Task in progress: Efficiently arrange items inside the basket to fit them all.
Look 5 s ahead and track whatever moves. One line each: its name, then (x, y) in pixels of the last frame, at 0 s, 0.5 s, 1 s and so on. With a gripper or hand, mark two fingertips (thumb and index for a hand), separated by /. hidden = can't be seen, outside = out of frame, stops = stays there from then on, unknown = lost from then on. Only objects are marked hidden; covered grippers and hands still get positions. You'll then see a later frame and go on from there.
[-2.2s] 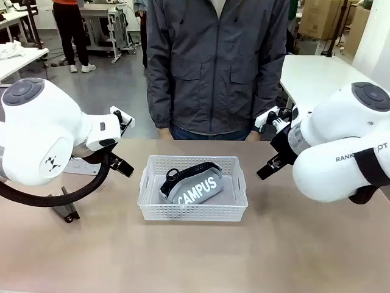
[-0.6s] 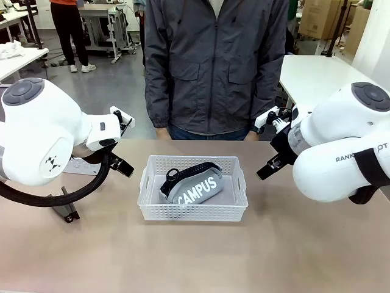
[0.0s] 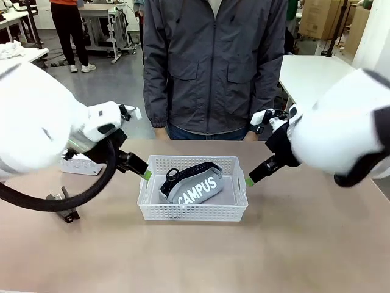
gray CAMPUS pencil pouch: (193, 186) (193, 186) (191, 182) (203, 180) (224, 183) stops
hand on the left: (170, 144)/(166, 151) (184, 131)/(183, 140) (181, 149)/(169, 158) (199, 168)/(184, 183) (214, 157)/(211, 175) (185, 120)/(183, 127) (161, 142)/(156, 150) (155, 144)/(150, 152) (157, 145)/(154, 152) (164, 142)/(160, 151) (166, 142)/(161, 150)
hand on the right: (243, 144)/(246, 152) (231, 127)/(230, 134) (209, 142)/(210, 150) (207, 159)/(214, 165) (220, 147)/(227, 155) (223, 123)/(224, 129) (235, 142)/(239, 150) (229, 141)/(233, 149) (236, 143)/(240, 151) stops
robot's left gripper: (148, 177)/(127, 170) (77, 115)/(88, 133) outside outside outside outside outside outside (39, 118)/(17, 134) (72, 145)/(44, 143) (82, 145)/(55, 142)
robot's right gripper: (268, 173)/(248, 182) (302, 141)/(309, 127) outside outside outside stops

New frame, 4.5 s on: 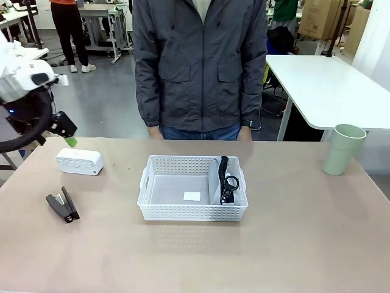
hand on the left: (164, 142)/(160, 151) (166, 142)/(161, 150) (167, 142)/(163, 150) (169, 142)/(165, 149) stops
robot's left gripper: (72, 145)/(44, 143) (82, 145)/(55, 142) (83, 146)/(56, 142) (58, 153)/(50, 135) (60, 148)/(74, 127) (63, 148)/(78, 127) (61, 150)/(75, 130) (65, 160)/(78, 141) (75, 168)/(88, 152) (74, 174)/(88, 160) (77, 174)/(86, 164)

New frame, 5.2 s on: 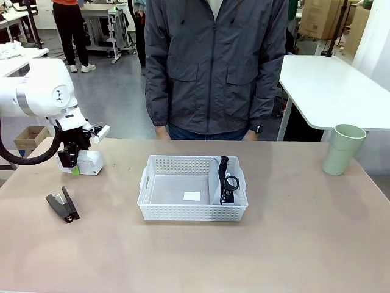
white rectangular speaker: (79, 162) (79, 160) (68, 146) (40, 132) (31, 133) (30, 134) (67, 148) (140, 168) (179, 179) (185, 185) (183, 187)
robot's left gripper: (79, 172)/(85, 165) (78, 171)/(86, 162) (71, 160)/(78, 151) (37, 145)/(47, 132) (30, 151)/(41, 137) (30, 149)/(41, 135) (65, 158)/(69, 147) (144, 179)/(141, 171) (185, 188)/(177, 180) (191, 195)/(183, 187) (188, 197)/(181, 189)

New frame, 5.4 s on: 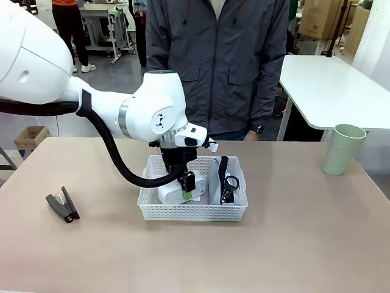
white rectangular speaker: (182, 188) (182, 188) (182, 188) (182, 188) (194, 187) (200, 186) (204, 186) stops
hand on the left: (172, 142)/(168, 150) (171, 142)/(167, 150) (173, 138)/(170, 146) (166, 162)/(158, 177) (186, 181)/(182, 200) (187, 153)/(183, 167) (180, 115)/(176, 121) (163, 142)/(159, 150) (159, 143)/(155, 151) (155, 145)/(151, 152) (152, 145)/(149, 153)
hand on the right: (243, 143)/(247, 151) (241, 142)/(245, 151) (234, 139)/(237, 146) (210, 145)/(210, 165) (208, 146)/(203, 168) (216, 132)/(215, 147) (225, 115)/(229, 121) (233, 142)/(236, 150) (230, 142)/(234, 150) (228, 142)/(232, 150) (226, 143)/(230, 151)
robot's left gripper: (189, 198)/(177, 184) (190, 192)/(177, 177) (164, 154)/(149, 141) (56, 121)/(45, 124) outside/(10, 134) outside/(12, 136) outside/(11, 134) outside/(11, 134) outside/(11, 134) outside/(10, 133) (43, 147)/(21, 156)

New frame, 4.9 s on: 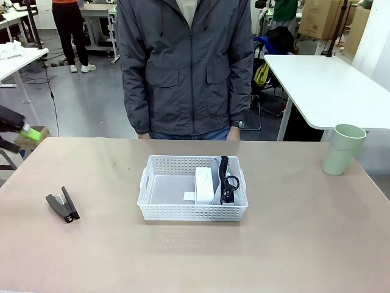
hand on the left: (152, 146)/(148, 153) (158, 144)/(154, 152) (168, 144)/(164, 152) (173, 144)/(169, 152) stops
hand on the right: (226, 142)/(230, 150) (232, 143)/(236, 152) (241, 143)/(245, 152) stops
robot's left gripper: (36, 137)/(19, 148) (63, 177)/(32, 180) (70, 203)/(37, 205) (71, 202)/(38, 205) (71, 202)/(38, 205) (71, 203)/(39, 205) (70, 204)/(39, 204) (84, 172)/(57, 193) (73, 198)/(40, 215) (71, 201)/(37, 217) (71, 201)/(37, 218)

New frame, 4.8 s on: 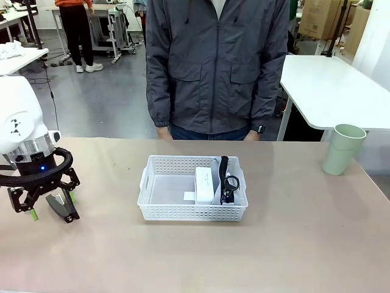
black and gray stapler: (63, 205) (63, 205) (63, 205) (64, 205) (65, 205) (61, 205) (59, 205) (58, 200) (45, 181) (8, 181) (10, 180)
robot's left gripper: (71, 202)/(37, 218) (74, 197)/(42, 214) (77, 197)/(48, 214) (75, 202)/(55, 214) (70, 208)/(61, 214) (66, 212)/(62, 214) (64, 214)/(64, 214) (64, 213)/(64, 213) (55, 181)/(55, 181) (34, 183)/(34, 183) (35, 181)/(35, 181)

